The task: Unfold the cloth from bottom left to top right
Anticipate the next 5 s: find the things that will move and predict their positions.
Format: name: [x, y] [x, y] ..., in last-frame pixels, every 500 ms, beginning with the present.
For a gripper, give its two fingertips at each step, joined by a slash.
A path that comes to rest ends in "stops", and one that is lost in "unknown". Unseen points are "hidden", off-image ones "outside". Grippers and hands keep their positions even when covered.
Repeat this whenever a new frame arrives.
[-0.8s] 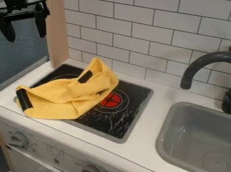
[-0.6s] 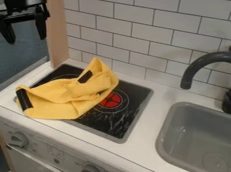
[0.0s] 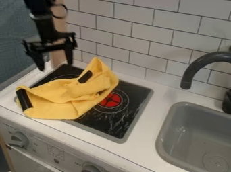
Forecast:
yellow cloth: [70, 93] [70, 93] [70, 93] [70, 93] [71, 93] [73, 92] [80, 90] [82, 92] [82, 92] [80, 92] [79, 92]
black robot gripper: [42, 70]/[70, 65] [52, 85]/[77, 81] [62, 94]/[79, 91] [71, 90]/[76, 90] [83, 76]/[88, 75] [113, 62]/[118, 62] [145, 76]/[151, 76] [146, 87]/[152, 87] [143, 88]/[154, 90] [141, 77]/[160, 79] [138, 66]/[166, 68]

